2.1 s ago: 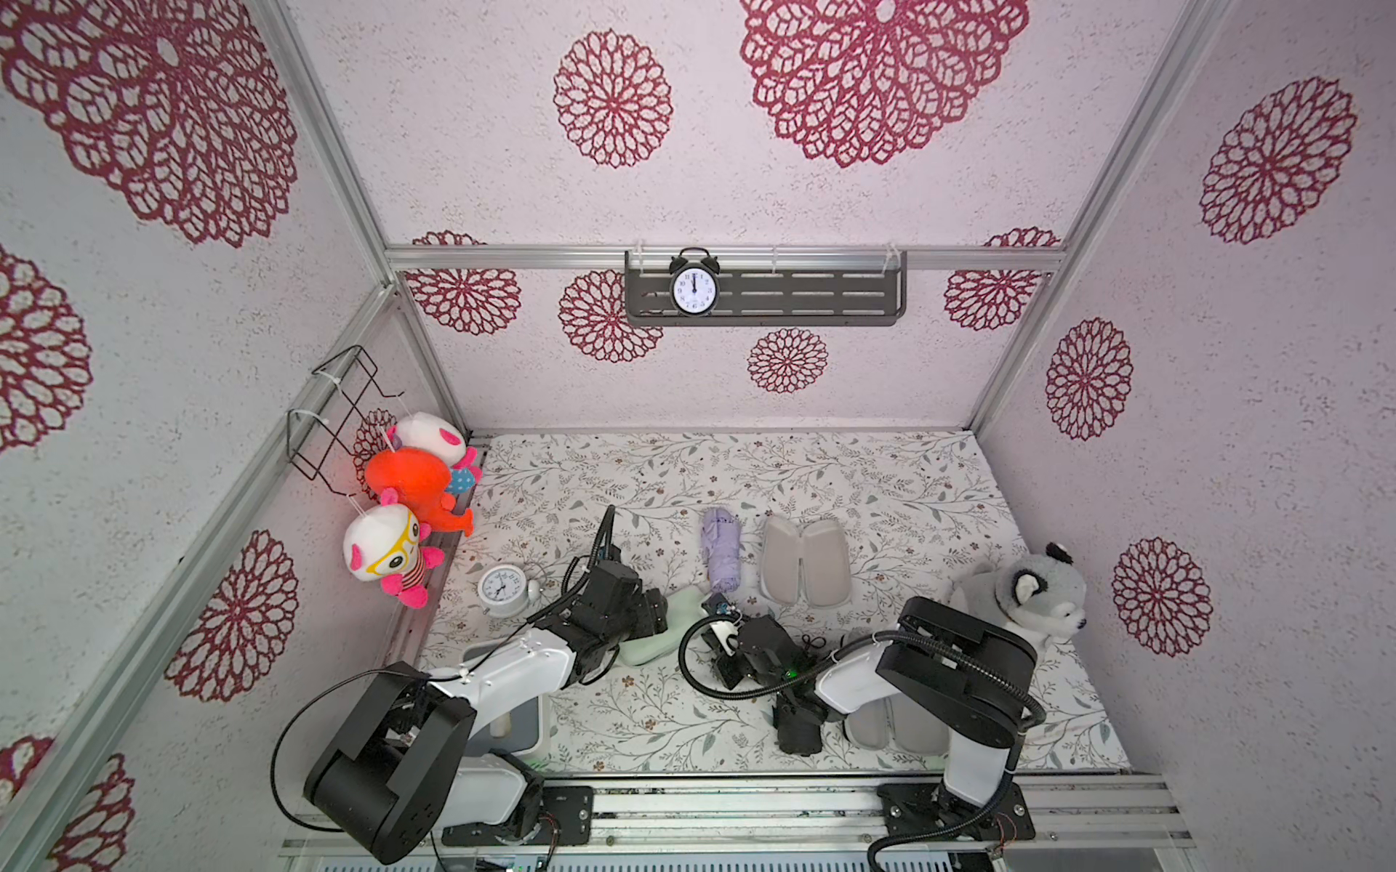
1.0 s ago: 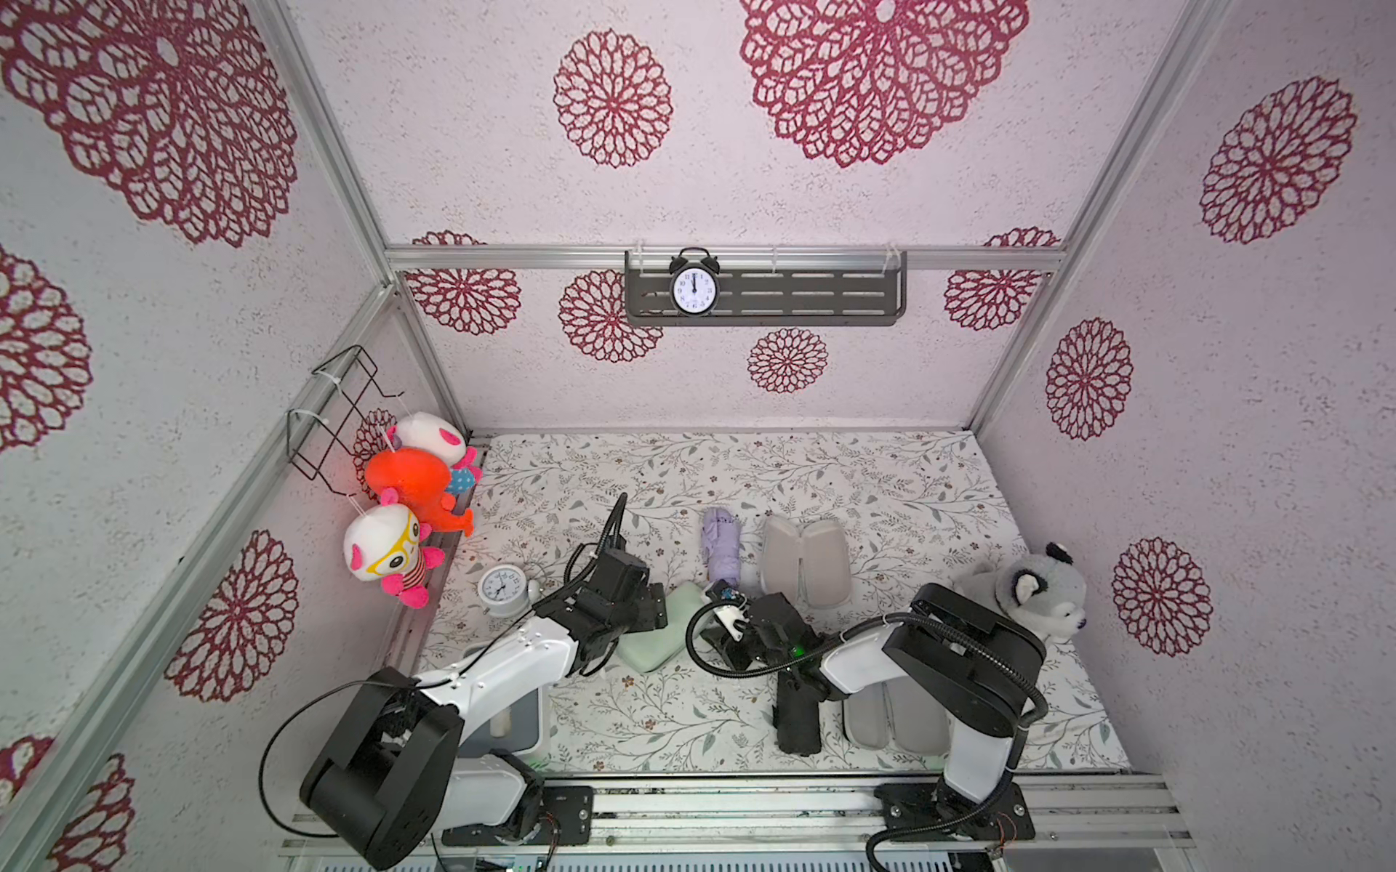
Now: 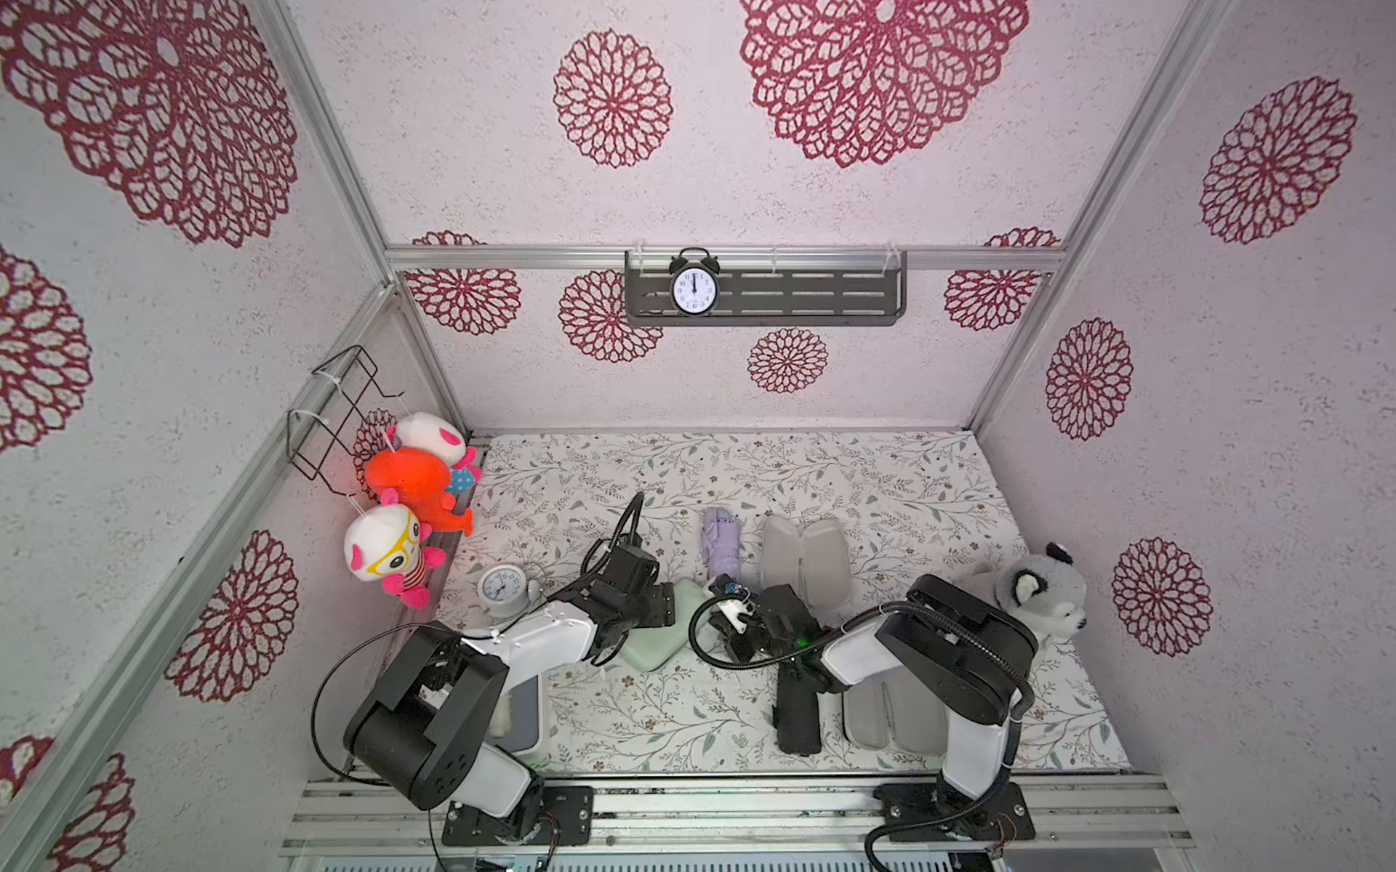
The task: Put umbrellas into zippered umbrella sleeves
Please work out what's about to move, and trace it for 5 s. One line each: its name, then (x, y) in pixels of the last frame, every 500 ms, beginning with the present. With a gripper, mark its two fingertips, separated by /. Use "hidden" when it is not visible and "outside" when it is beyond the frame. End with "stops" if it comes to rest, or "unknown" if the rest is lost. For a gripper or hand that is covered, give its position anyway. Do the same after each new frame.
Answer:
robot's left gripper: (633, 602)/(673, 600) (634, 607)/(673, 601) (637, 613)/(676, 604) (647, 631)/(687, 623) (650, 631)/(687, 623) (653, 631)/(686, 622) (655, 630)/(687, 621) (656, 628)/(688, 619) (655, 626)/(683, 617) (646, 635)/(681, 623) (634, 660)/(672, 648)
robot's right gripper: (709, 620)/(711, 618) (709, 620)/(710, 619) (709, 621)/(710, 620) (709, 620)/(711, 618) (713, 625)/(714, 623) (708, 633)/(711, 631) (701, 643)/(704, 640) (687, 671)/(689, 668) (668, 693)/(670, 690) (669, 697)/(671, 694) (686, 685)/(688, 682)

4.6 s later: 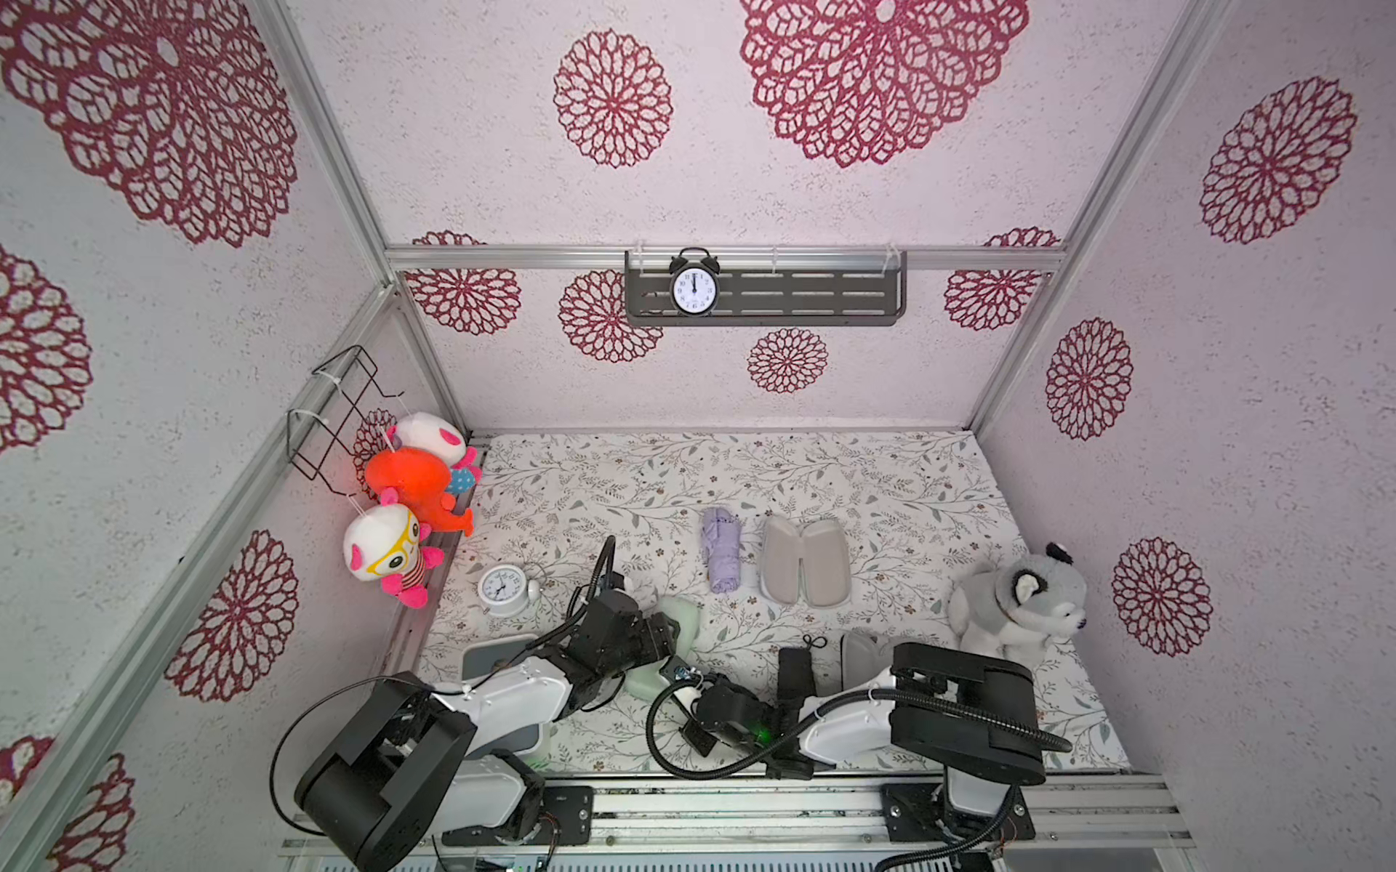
robot's left gripper: (644, 642)/(679, 630) (635, 662)/(671, 651) (639, 677)/(666, 668) stops
robot's right gripper: (674, 695)/(676, 693) (687, 683)/(689, 680) (687, 687)/(689, 684) (689, 693)/(691, 690) (673, 712)/(676, 708) (697, 702)/(707, 685) (688, 688)/(694, 672) (684, 685)/(685, 679) (685, 684)/(685, 682) (682, 688)/(682, 686) (680, 694)/(681, 692)

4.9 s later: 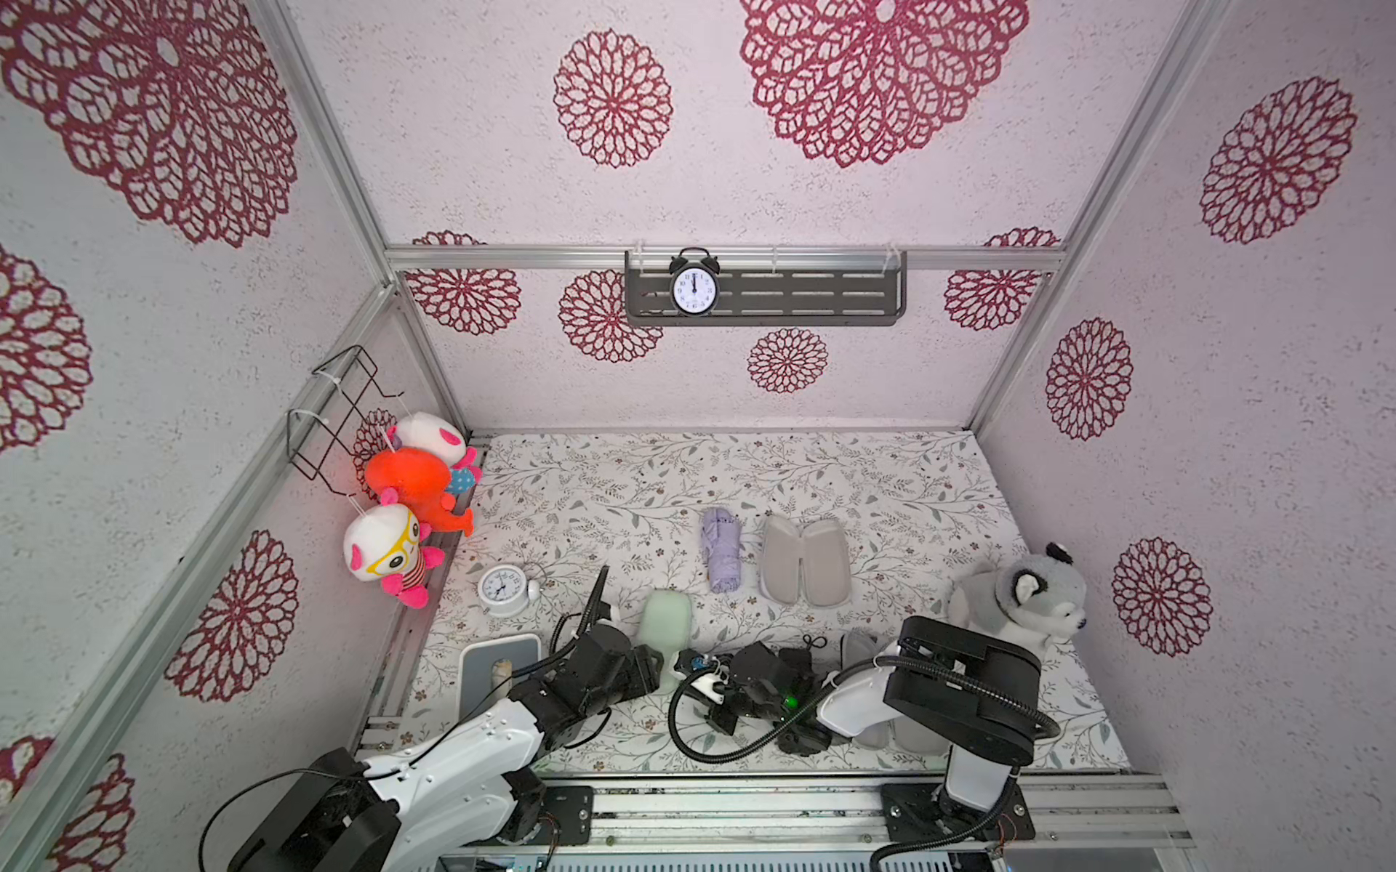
robot's left gripper: (633, 670)/(662, 661) (638, 667)/(668, 657) (636, 669)/(671, 657) (643, 659)/(683, 650) (649, 631)/(689, 623) (648, 646)/(682, 639) (650, 646)/(680, 638) stops
robot's right gripper: (680, 691)/(681, 689) (680, 698)/(680, 696) (679, 713)/(680, 711) (695, 684)/(696, 682) (703, 673)/(704, 671) (703, 673)/(704, 671) (702, 678)/(703, 676) (700, 689)/(700, 687) (697, 693)/(697, 691) (688, 705)/(689, 703) (658, 704)/(659, 703)

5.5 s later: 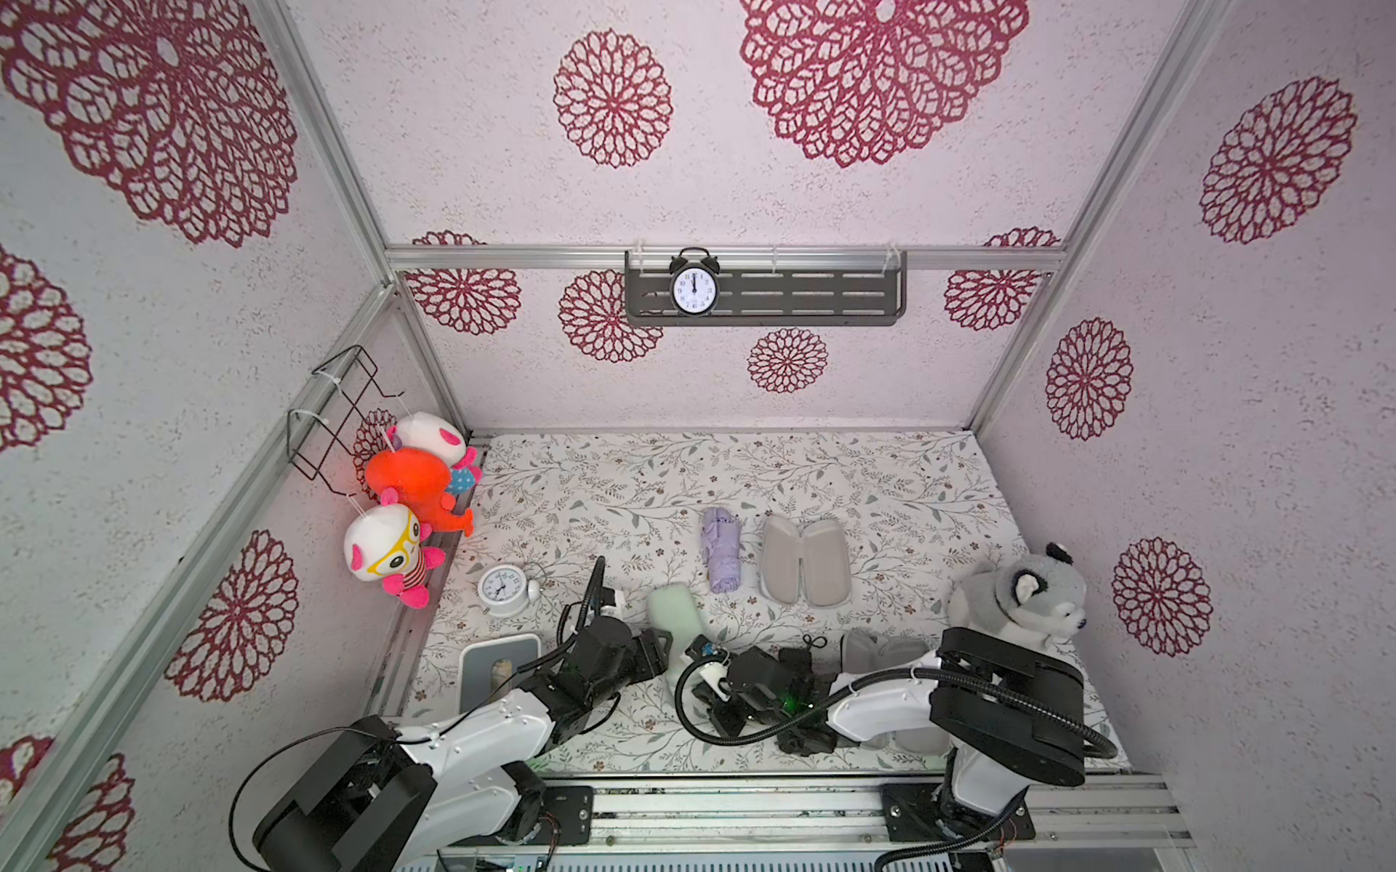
robot's left gripper: (642, 648)/(671, 639) (671, 643)/(694, 638) (620, 586)/(661, 576) (644, 584)/(681, 584) (649, 591)/(675, 589) (647, 591)/(672, 588) (647, 593)/(669, 589) (644, 597)/(664, 592) (639, 601)/(659, 594) (628, 614)/(647, 606) (628, 624)/(647, 616)
robot's right gripper: (697, 691)/(698, 689) (714, 677)/(715, 676) (716, 675)/(718, 673) (719, 671)/(720, 670) (715, 676)/(716, 674) (711, 682)/(712, 681) (702, 692)/(703, 690) (699, 695)/(701, 693) (686, 698)/(687, 697) (693, 693)/(694, 692) (713, 672)/(715, 671)

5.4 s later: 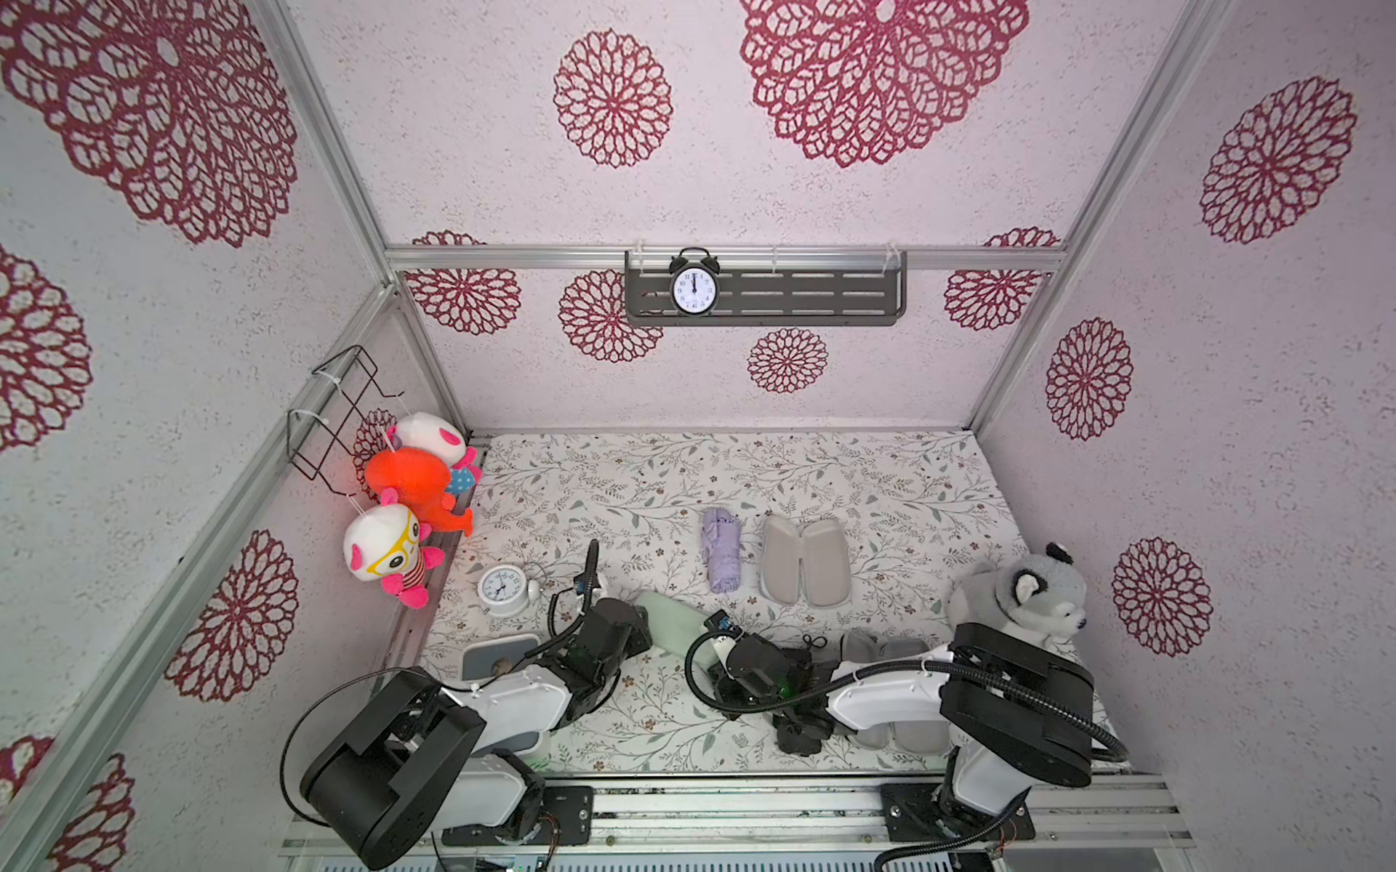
robot's left gripper: (630, 625)/(648, 617) (626, 631)/(643, 623) (620, 629)/(638, 621) (625, 632)/(645, 624) (610, 643)/(654, 630) (602, 596)/(648, 582) (681, 568)/(729, 573) (764, 626)/(806, 644) (719, 639)/(762, 651) (702, 640)/(745, 651) (765, 647)/(819, 665)
robot's right gripper: (711, 671)/(713, 670) (704, 673)/(705, 672) (686, 681)/(687, 680) (670, 688)/(672, 687) (674, 692)/(707, 659) (732, 615)/(778, 591) (772, 619)/(822, 604) (827, 648)/(882, 648) (773, 662)/(824, 654) (764, 673)/(819, 667) (816, 610)/(874, 616)

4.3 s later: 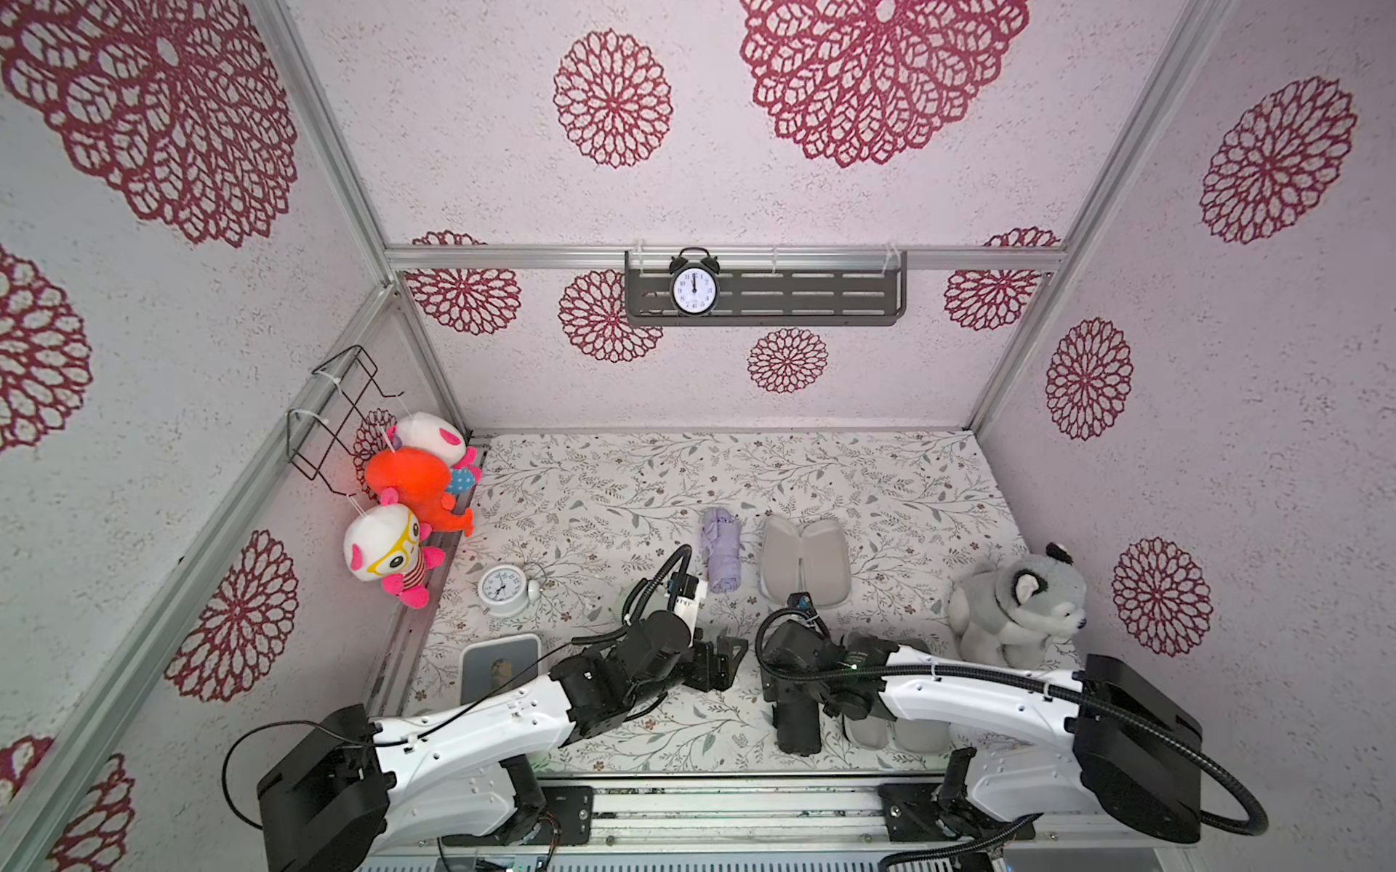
black folded umbrella: (796, 700) (796, 700) (796, 700) (794, 701) (788, 703) (783, 704) (783, 704) (771, 702) (741, 697) (733, 695) (748, 685)
gray zippered umbrella sleeve: (892, 691) (892, 691) (892, 691) (892, 691) (892, 691) (892, 691) (892, 691) (876, 688) (840, 680) stops
robot's left gripper: (703, 634)/(746, 645) (718, 644)/(765, 658) (771, 672)/(826, 693) (773, 679)/(823, 697) (772, 679)/(804, 690) (829, 641)/(870, 656) (761, 660)/(811, 679) (753, 677)/(804, 699) (712, 673)/(752, 684) (712, 670)/(754, 680) (712, 673)/(738, 679)
robot's right gripper: (766, 671)/(817, 665) (771, 624)/(826, 621) (855, 622)/(916, 633) (878, 609)/(938, 625) (877, 614)/(936, 631) (903, 596)/(957, 622) (861, 631)/(902, 643) (832, 664)/(873, 674) (791, 655)/(828, 661) (788, 625)/(828, 630) (849, 615)/(894, 629)

